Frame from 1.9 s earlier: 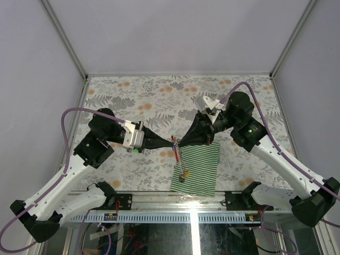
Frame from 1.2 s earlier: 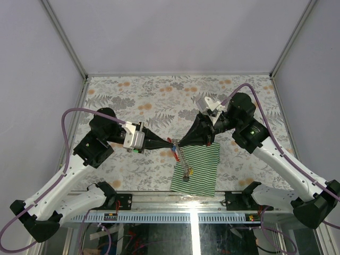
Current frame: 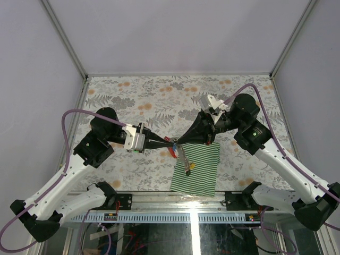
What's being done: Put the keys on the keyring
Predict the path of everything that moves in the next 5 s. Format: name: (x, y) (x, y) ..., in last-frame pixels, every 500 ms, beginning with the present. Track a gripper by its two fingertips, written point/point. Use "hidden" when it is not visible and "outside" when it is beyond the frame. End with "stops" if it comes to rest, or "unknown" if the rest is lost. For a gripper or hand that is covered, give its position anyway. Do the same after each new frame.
keyring with red handle and chain: (179, 154) (179, 154) (180, 147) (181, 146) (187, 146) (188, 148) (183, 146) (182, 145) (182, 148) stops
key with blue tag: (175, 147) (174, 147) (174, 149) (173, 145) hidden (160, 155) stops
robot's left gripper: (174, 146)/(174, 146) (174, 147)/(174, 147) (174, 148)/(174, 148) (172, 140)/(172, 140) (160, 143)/(161, 143) (160, 138)/(164, 141) (172, 122)/(175, 131) (178, 128)/(179, 138) (182, 134)/(182, 139) (184, 137)/(184, 137) (183, 139)/(183, 139)
robot's right gripper: (178, 141)/(178, 141) (178, 140)/(178, 140) (179, 136)/(179, 136) (181, 132)/(181, 132) (186, 131)/(186, 131) (186, 133)/(186, 133) (183, 133)/(183, 133) (182, 135)/(182, 135) (182, 135)/(182, 135) (182, 136)/(182, 136) (188, 140)/(188, 133)

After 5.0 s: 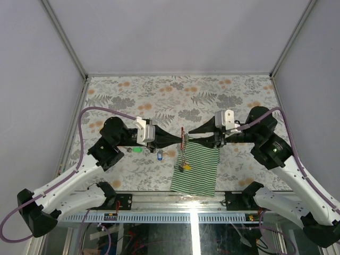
keyring with red handle and chain: (184, 148) (182, 148) (183, 149) (182, 148) (182, 147) (184, 146) (192, 146) (196, 143) (198, 142) (199, 144) (200, 147)
robot's left gripper: (183, 140)/(183, 140) (183, 138)/(183, 138) (183, 138)/(183, 138) (183, 137)/(183, 137) (183, 137)/(183, 137) (180, 130)/(181, 138) (163, 124)/(169, 130) (162, 135)/(170, 137) (159, 141)/(167, 142) (156, 142)/(166, 144) (149, 147)/(158, 147)
robot's right gripper: (189, 140)/(189, 133) (188, 141)/(188, 135) (186, 143)/(186, 137) (185, 140)/(185, 137) (184, 138)/(184, 138) (184, 138)/(184, 138) (194, 137)/(194, 137) (198, 135)/(198, 135) (200, 132)/(200, 132) (202, 136)/(202, 136) (202, 139)/(202, 139)

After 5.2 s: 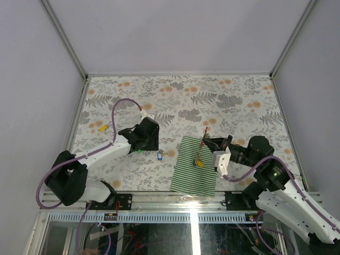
key with red tag: hidden hidden (134, 136) (134, 136) (134, 136) (134, 136) (134, 136) (135, 136) (148, 127) (159, 117) (156, 115)
robot's left gripper: (148, 146)/(156, 146) (130, 140)/(136, 137) (122, 135)/(127, 130) (122, 132)/(128, 129) (124, 134)/(130, 131) (125, 135)/(129, 132) (128, 136)/(130, 134) (129, 136)/(130, 135) (131, 129)/(131, 129) (159, 117)/(159, 117) (156, 116)/(156, 116)

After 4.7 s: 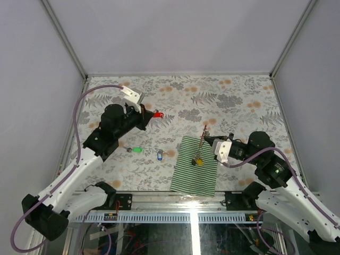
keyring with red handle and chain: (201, 146) (204, 147) (203, 147) (203, 149) (203, 150) (203, 150) (203, 151) (203, 150) (203, 151) (203, 152) (199, 154)
key with red tag: (158, 114) (154, 115) (148, 110) (160, 146) (165, 159) (165, 158) (165, 158) (166, 158) (166, 158) (167, 155) (170, 147)
robot's left gripper: (154, 113)/(154, 113) (153, 115)/(153, 115) (146, 109)/(146, 109) (162, 153)/(162, 153) (159, 150)/(163, 150) (157, 151)/(163, 151) (159, 153)/(163, 152) (161, 155)/(164, 154) (163, 155)/(163, 154) (165, 148)/(165, 148) (168, 142)/(168, 142)
robot's right gripper: (204, 137)/(204, 137) (206, 138)/(206, 138) (205, 139)/(205, 139) (205, 142)/(205, 142) (205, 142)/(205, 142) (205, 143)/(205, 143) (205, 143)/(205, 143) (205, 143)/(205, 143) (205, 143)/(205, 143) (205, 144)/(205, 144) (204, 146)/(204, 146)

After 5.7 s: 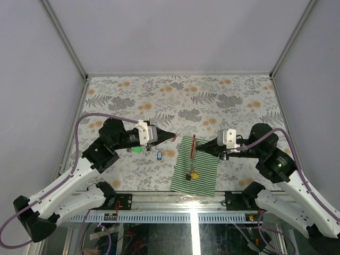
keyring with red handle and chain: (193, 157) (185, 143) (190, 140) (186, 144) (185, 148) stops
robot's left gripper: (176, 135)/(176, 135) (176, 136)/(176, 136) (178, 131)/(178, 131) (180, 128)/(180, 128) (179, 134)/(179, 134) (179, 135)/(179, 135) (179, 136)/(179, 136) stops
robot's right gripper: (195, 147)/(195, 147) (188, 133)/(188, 133) (190, 126)/(190, 126) (189, 139)/(189, 139) (186, 136)/(186, 136) stops

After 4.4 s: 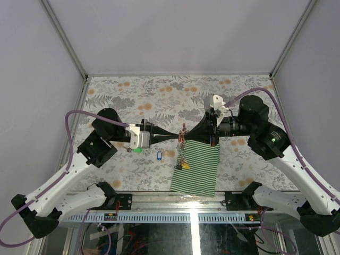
keyring with red handle and chain: (183, 148) (183, 150) (183, 151) (184, 150) (185, 151) (186, 153) (186, 152) (185, 150) (185, 152) (185, 153) (185, 156)
robot's right gripper: (184, 137)/(184, 137) (184, 138)/(184, 138) (185, 140)/(185, 140) (185, 139)/(185, 139) (187, 135)/(187, 135) (186, 142)/(186, 142) (186, 142)/(186, 142) stops

